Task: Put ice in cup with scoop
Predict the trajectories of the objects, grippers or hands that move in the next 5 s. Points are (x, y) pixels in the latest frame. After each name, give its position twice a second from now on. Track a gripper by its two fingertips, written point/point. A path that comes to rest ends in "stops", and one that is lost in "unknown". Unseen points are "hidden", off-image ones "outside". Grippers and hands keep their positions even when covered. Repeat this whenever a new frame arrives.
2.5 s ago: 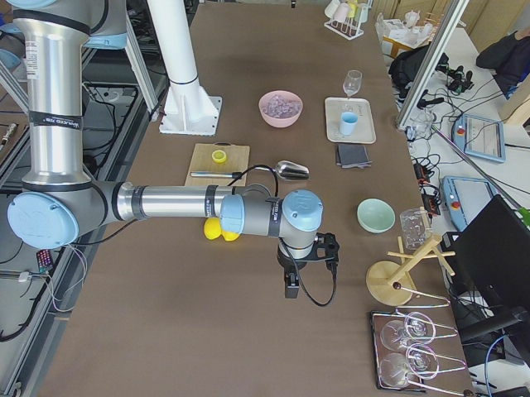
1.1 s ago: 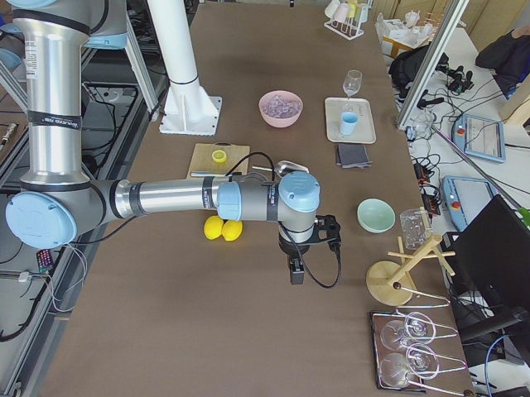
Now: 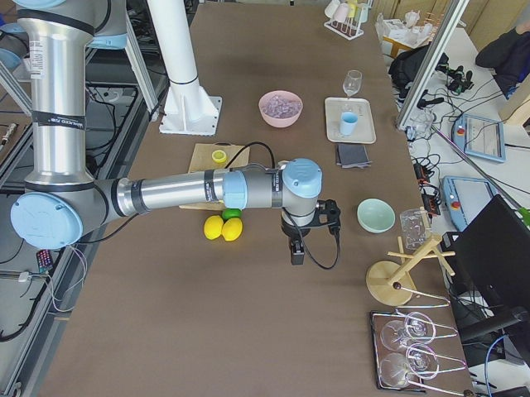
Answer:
robot's left gripper: outside/(291, 7) outside/(290, 6) outside/(290, 6) outside/(291, 6) outside/(291, 6) outside/(290, 6) (292, 1)/(291, 7) (295, 7)/(291, 13) (297, 22)/(288, 26) (291, 43)/(278, 46) (288, 51)/(273, 54)
robot's right gripper: (291, 233)/(294, 261) (285, 194)/(288, 217) (277, 163)/(278, 182) (263, 152)/(264, 169) (263, 156)/(261, 173) (262, 162)/(260, 178) (261, 164)/(258, 179) (260, 166)/(258, 176) stops

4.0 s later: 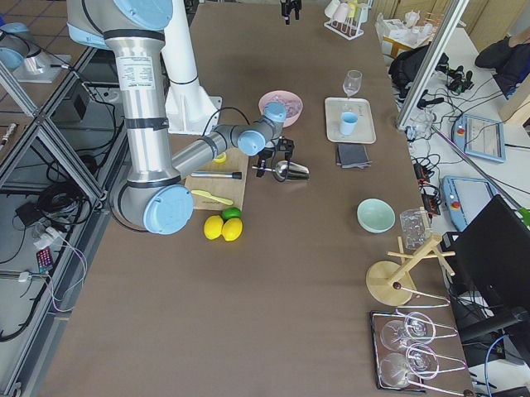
metal ice scoop: (287, 170) (287, 171) (287, 171) (285, 164) (287, 154) (300, 147) (292, 137) (282, 127) (272, 115) (264, 108) (258, 102)
robot's left gripper: (297, 22)/(288, 26) (291, 43)/(278, 46) (288, 51)/(274, 54) (289, 51)/(274, 53) (293, 62)/(277, 62) (287, 73)/(270, 73) (283, 79)/(267, 78) (288, 81)/(271, 81) (287, 85)/(270, 86) (287, 88)/(270, 89) (288, 90)/(271, 91)
robot's right gripper: (260, 166)/(258, 176) (260, 166)/(259, 175) (259, 169)/(259, 173) (257, 168)/(257, 172) (256, 155)/(256, 158) (269, 155)/(270, 159) (262, 154)/(264, 157) (254, 135)/(256, 138) (245, 118)/(247, 121) (240, 110)/(243, 112) (240, 99)/(243, 102)

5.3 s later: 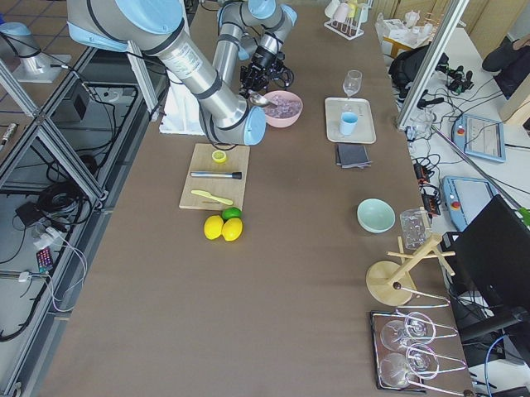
metal ice scoop: (255, 98) (260, 103) (263, 105) (264, 106) (266, 106) (269, 107) (272, 107) (274, 108) stops
robot's right gripper: (241, 96)/(244, 99) (242, 100)/(246, 102) (248, 99)/(252, 101) (249, 101)/(253, 103) (251, 105)/(255, 106) (255, 107)/(259, 108) (258, 110)/(262, 112) (260, 114)/(265, 115) (262, 119)/(266, 120) (260, 124)/(265, 125) (261, 127)/(265, 129)

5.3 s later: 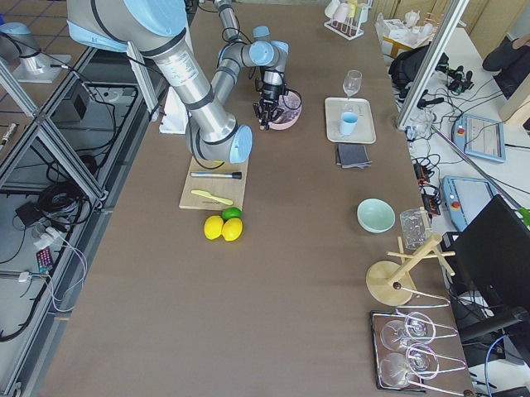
metal ice scoop: (275, 113) (275, 113) (274, 113) (274, 113) (274, 111) (274, 108) (283, 106) (296, 106) (306, 110) (310, 109) (314, 107)
robot's left gripper: (282, 98)/(266, 101) (283, 98)/(267, 101) (285, 96)/(268, 98) (286, 95)/(269, 97) (286, 95)/(269, 97) (285, 95)/(269, 97) (286, 94)/(269, 97) (288, 91)/(271, 92) (289, 88)/(273, 89) (293, 80)/(277, 80) (296, 74)/(280, 74)
robot's right gripper: (262, 129)/(266, 130) (261, 130)/(266, 131) (261, 132)/(266, 133) (261, 129)/(265, 130) (258, 126)/(262, 127) (260, 122)/(264, 123) (267, 121)/(271, 123) (274, 122)/(277, 125) (273, 120)/(274, 123) (270, 119)/(270, 123) (278, 112)/(278, 115)

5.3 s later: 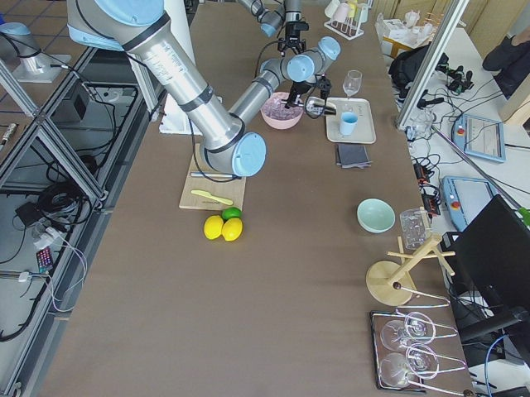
metal ice scoop: (316, 107) (323, 104) (329, 100) (334, 99) (336, 99) (336, 100) stops
robot's left gripper: (299, 62)/(284, 61) (313, 41)/(298, 43) (314, 27)/(301, 30) (311, 10)/(300, 13) outside/(297, 4) outside outside outside outside/(298, 0) stops
robot's right gripper: (287, 103)/(286, 107) (293, 92)/(292, 96) (302, 86)/(300, 90) (306, 80)/(305, 84) stops

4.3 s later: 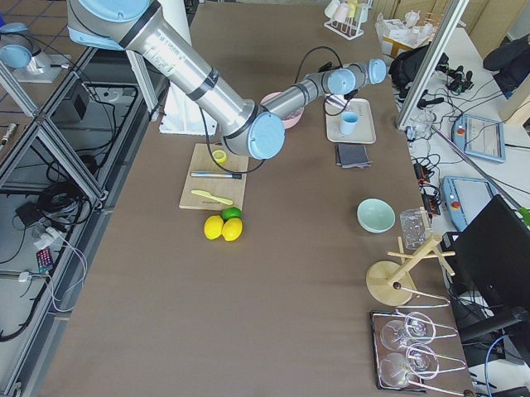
metal ice scoop: (337, 103) (335, 103) (334, 104) (319, 119) (302, 135) (294, 147) (287, 160) (281, 168) stops
robot's right gripper: (309, 78)/(307, 82) (308, 77)/(307, 81) (305, 87)/(304, 91) (297, 112)/(297, 116) (273, 131)/(272, 135) (260, 147)/(260, 151) (255, 161)/(255, 165) (251, 166)/(251, 170) (250, 167)/(250, 171) (250, 167)/(250, 174) (252, 161)/(251, 177)

